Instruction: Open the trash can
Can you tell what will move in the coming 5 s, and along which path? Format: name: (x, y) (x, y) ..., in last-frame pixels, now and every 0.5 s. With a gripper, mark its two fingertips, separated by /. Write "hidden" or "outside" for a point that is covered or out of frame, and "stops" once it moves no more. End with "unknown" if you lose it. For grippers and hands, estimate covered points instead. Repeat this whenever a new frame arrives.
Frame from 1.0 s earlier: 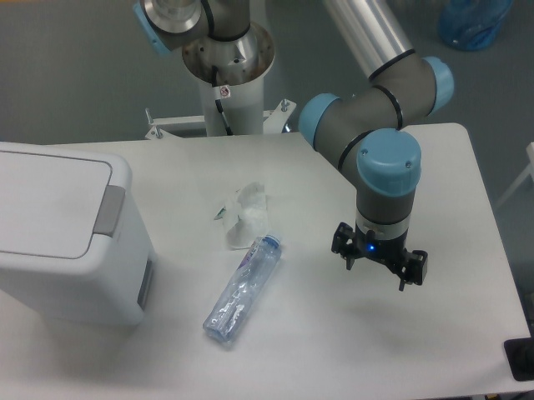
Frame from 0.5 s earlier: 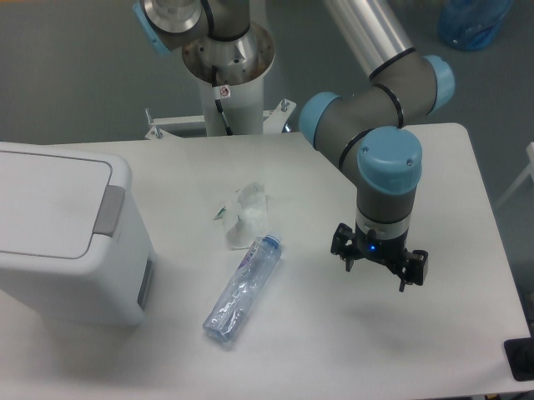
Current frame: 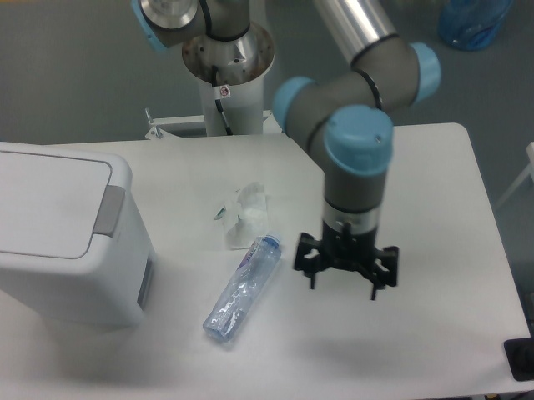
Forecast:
gripper: (371, 296)/(317, 287) (293, 275)/(231, 266) (245, 252)/(183, 240) (237, 248)/(173, 236) (222, 240)/(156, 228) (213, 229)/(149, 217) (214, 228)/(149, 218) (216, 226)/(150, 217) (214, 220)/(148, 211) (213, 218)/(147, 209) (212, 215)/(146, 207)

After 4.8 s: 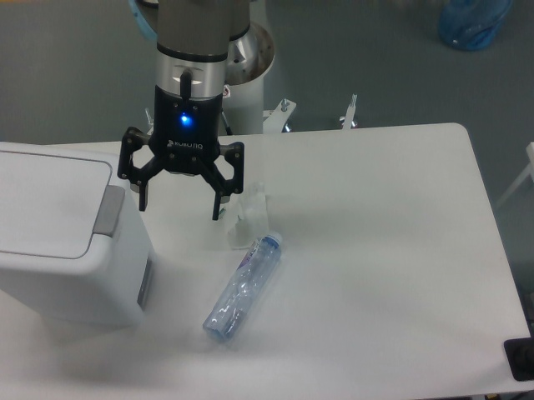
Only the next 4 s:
gripper: (213, 216)/(147, 208) (211, 213)/(145, 204) (204, 211)/(138, 203) (190, 214)/(126, 205) (179, 224)/(116, 215) (180, 227)/(118, 218) (180, 226)/(117, 217) (251, 259)/(190, 254) (313, 288)/(259, 277)

